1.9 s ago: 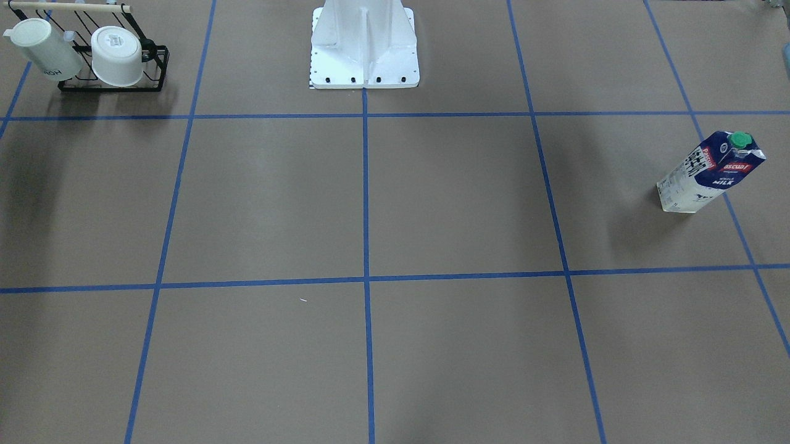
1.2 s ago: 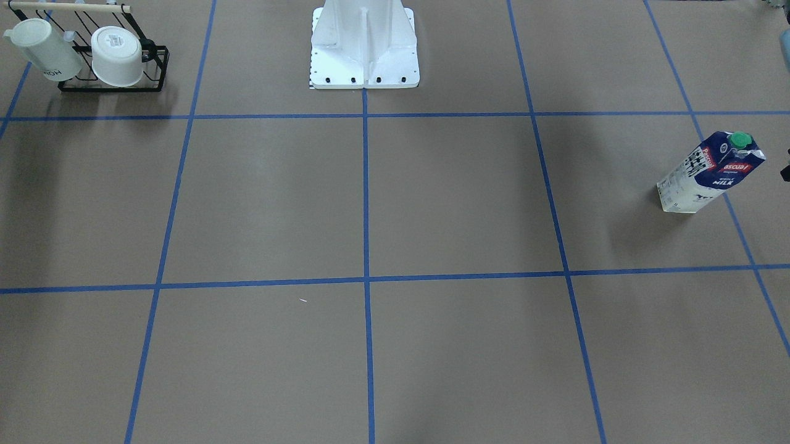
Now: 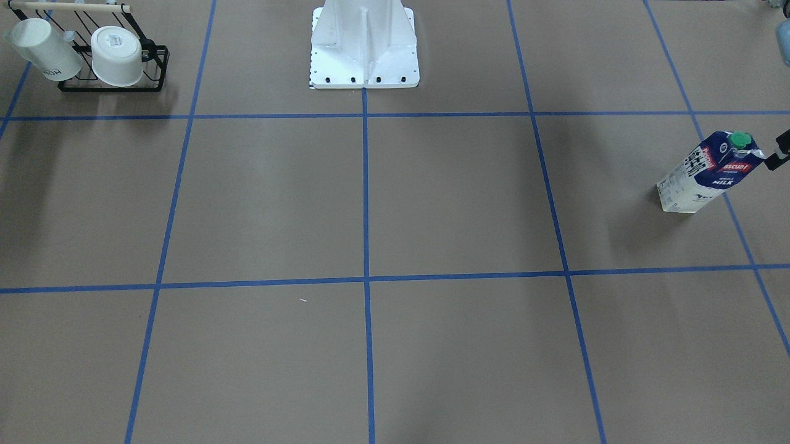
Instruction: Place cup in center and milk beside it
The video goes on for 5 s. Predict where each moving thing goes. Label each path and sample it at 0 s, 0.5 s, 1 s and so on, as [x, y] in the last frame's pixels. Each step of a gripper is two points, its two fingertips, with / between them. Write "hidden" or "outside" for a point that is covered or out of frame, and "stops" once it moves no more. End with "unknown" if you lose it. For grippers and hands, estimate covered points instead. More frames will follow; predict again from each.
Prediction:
white mug with gray interior: hidden hidden hidden hidden hidden hidden hidden [249, 253] [305, 260] [361, 268] [365, 269]
robot's left gripper: outside/[770, 167] outside/[770, 168] outside/[770, 167] outside/[770, 166] outside/[770, 165] outside/[769, 163] outside/[768, 160] outside/[768, 160] outside/[767, 160] outside/[767, 161] [789, 163]/[746, 161]
robot's right gripper: outside outside outside outside outside outside outside [241, 238]/[239, 237] [340, 258]/[339, 256] [358, 258]/[339, 240] [307, 252]/[272, 224]

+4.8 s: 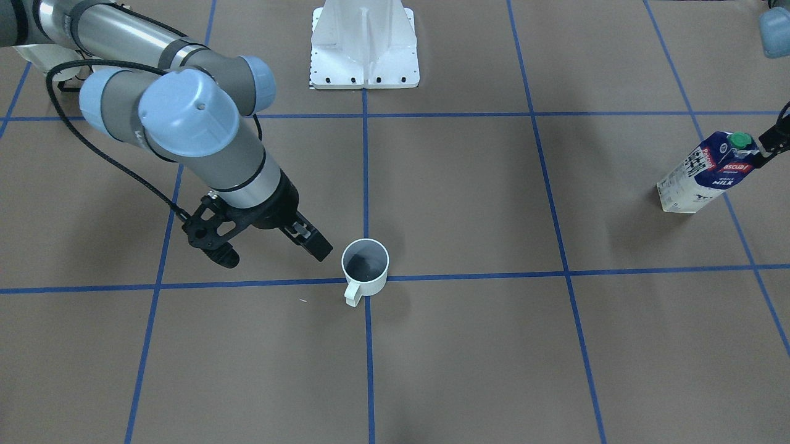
blue and white milk carton: [709, 171] [707, 173] [705, 174] [704, 174] [703, 174] [699, 175] [695, 176] [624, 197] [521, 228] [435, 254] [425, 259]
robot's left gripper: outside/[757, 164] [776, 158]/[733, 156] [768, 154]/[725, 150] [770, 158]/[724, 153] [748, 166]/[700, 158] [753, 166]/[705, 157] [735, 163]/[708, 159] [684, 200]/[656, 198] [546, 230]/[519, 233] [451, 249]/[426, 253] [451, 248]/[416, 253]
robot's right gripper: [324, 254]/[290, 226] [299, 251]/[263, 224] [290, 253]/[256, 226] [287, 254]/[253, 227] [285, 254]/[251, 227] [283, 254]/[249, 228] [243, 261]/[207, 237] [177, 260]/[140, 238] [121, 256]/[81, 239] stops

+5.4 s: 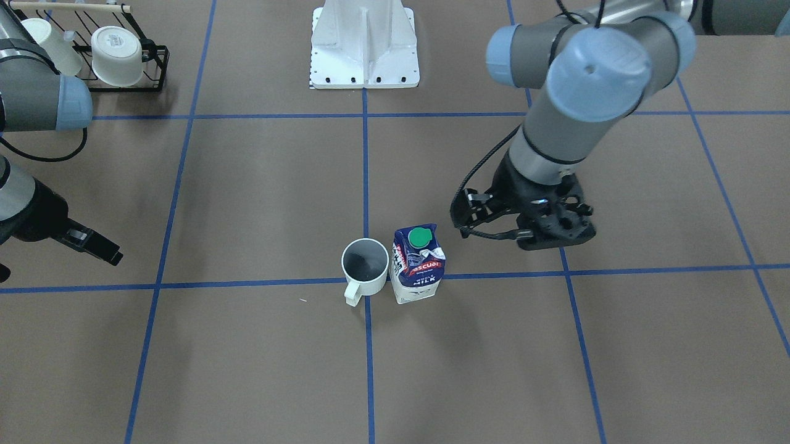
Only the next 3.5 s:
robot's left gripper: [519, 227]/[467, 232] [636, 185]/[586, 184] [714, 184]/[663, 177] [720, 191]/[670, 182] stops
robot's right gripper: [118, 260]/[76, 243] [115, 264]/[72, 250] [56, 273]/[5, 267] outside outside [2, 277]/outside [7, 277]/outside [10, 277]/outside

